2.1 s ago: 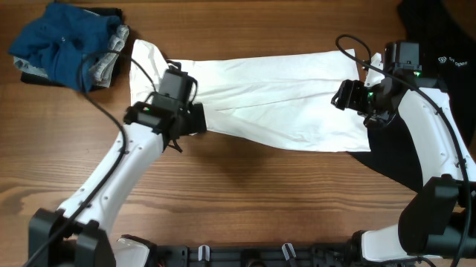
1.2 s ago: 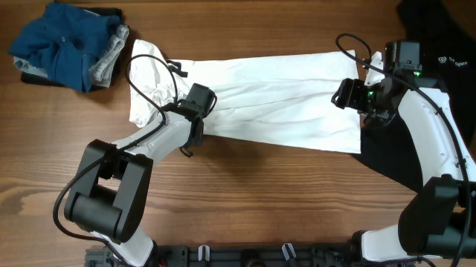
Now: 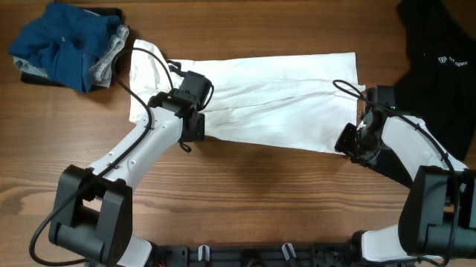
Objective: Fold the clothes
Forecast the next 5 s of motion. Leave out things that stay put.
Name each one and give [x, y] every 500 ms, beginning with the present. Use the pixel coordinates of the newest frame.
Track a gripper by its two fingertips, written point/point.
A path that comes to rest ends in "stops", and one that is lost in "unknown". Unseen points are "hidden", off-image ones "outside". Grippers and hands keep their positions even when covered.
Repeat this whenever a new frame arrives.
white t-shirt with black print: [251, 97] [251, 97] [250, 97] [245, 105] [238, 115] [232, 125] [231, 128] [231, 128] [232, 126] [237, 121] [242, 115]
robot's left gripper: [183, 131]/[184, 131] [183, 131]/[184, 131] [183, 132]/[183, 132] [172, 128]/[172, 128] [176, 122]/[176, 122] [142, 110]/[174, 98] [136, 117]/[169, 104] [136, 117]/[169, 104] [136, 108]/[169, 95] [136, 103]/[170, 90] [137, 110]/[170, 98]
robot's right gripper: [338, 150]/[351, 158] [338, 156]/[348, 163] [344, 150]/[344, 150] [397, 124]/[397, 125] [373, 101]/[373, 101] [349, 104]/[365, 113] [346, 125]/[351, 127] [335, 122]/[356, 132] [357, 101]/[357, 101] [326, 80]/[327, 80] [268, 93]/[298, 91]

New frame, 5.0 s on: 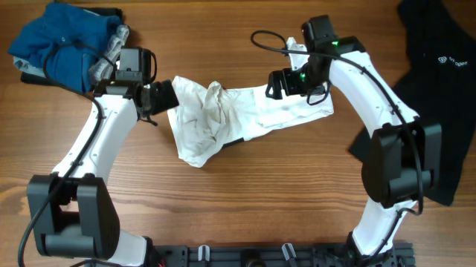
white t-shirt with black print: [242, 115] [242, 115] [242, 115] [236, 113] [229, 110] [235, 108] [260, 108] stops
robot's left gripper: [137, 110]/[170, 98] [168, 126]/[198, 123] [173, 123]/[199, 121] [191, 129]/[191, 129] [150, 107]/[150, 107] [234, 93]/[234, 93] [258, 79]/[286, 90] [168, 59]/[196, 51] [162, 64]/[192, 55] [161, 67]/[191, 58] [159, 69]/[189, 60]
robot's right gripper: [268, 93]/[298, 91] [288, 82]/[318, 83] [288, 82]/[318, 83] [288, 81]/[318, 82] [289, 81]/[318, 82] [289, 81]/[318, 82] [301, 64]/[327, 71] [245, 86]/[270, 79] [248, 85]/[259, 81] [255, 90]/[257, 89] [299, 83]/[319, 88]

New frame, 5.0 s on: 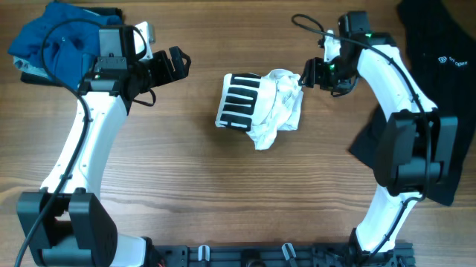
white t-shirt with black print: [260, 105] [261, 105] [264, 108] [269, 112] [269, 112] [269, 112] [269, 112] [247, 100] [225, 88] [203, 76] [200, 75]
robot's left gripper: [159, 69]/[189, 60] [153, 71]/[185, 61] [152, 71]/[184, 61] [151, 71]/[183, 61] [149, 71]/[181, 61] [149, 73]/[181, 62] [233, 82]/[260, 93] [227, 90]/[252, 109] [198, 44]/[229, 59] [232, 66]/[259, 77] [214, 71]/[237, 79]
robot's right gripper: [299, 83]/[319, 88] [262, 119]/[280, 120] [296, 140]/[296, 140] [288, 115]/[315, 118] [273, 105]/[285, 104] [303, 116]/[307, 116] [327, 56]/[349, 63] [334, 54]/[357, 62] [334, 52]/[357, 60] [334, 45]/[359, 52] [334, 44]/[359, 52]

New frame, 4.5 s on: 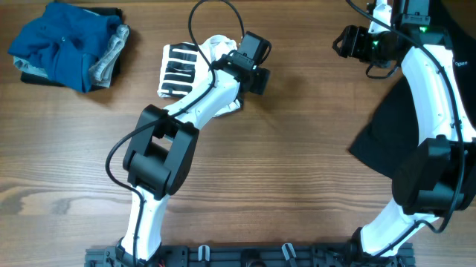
white t-shirt with black print: [203, 76] [200, 75] [198, 73] [199, 50] hidden hidden [39, 21] [71, 23] [69, 29] [68, 32] [67, 35]
robot's left gripper: [232, 66]/[259, 77] [214, 71]/[237, 79] [225, 74]/[225, 74] [207, 16]/[208, 16] outside outside outside [90, 29]/[98, 31] [101, 12]/[139, 13] [49, 42]/[83, 33] [46, 54]/[79, 41]
robot's right gripper: [334, 45]/[359, 52] [334, 44]/[359, 52] [334, 43]/[360, 51] [334, 42]/[360, 50] [333, 34]/[359, 43] [329, 32]/[355, 40] [323, 30]/[349, 37] [321, 31]/[346, 37] [320, 31]/[346, 38] [320, 33]/[346, 40] [319, 26]/[352, 31]

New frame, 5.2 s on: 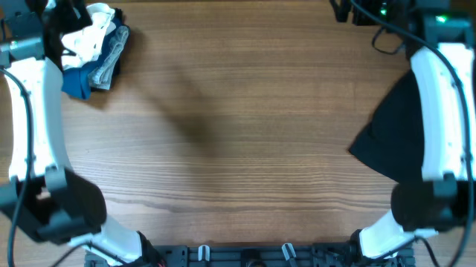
robot's left gripper: [37, 12]/[80, 2] outside outside [65, 0]/outside [65, 0]/outside [65, 0]/outside [64, 35]/[115, 31] [105, 127]/[145, 122] [116, 137]/[155, 134] [122, 142]/[159, 141] [122, 142]/[160, 141]
robot's right gripper: outside [342, 4]/[384, 4] [340, 70]/[385, 59] [326, 139]/[366, 128] [327, 141]/[366, 132] stops

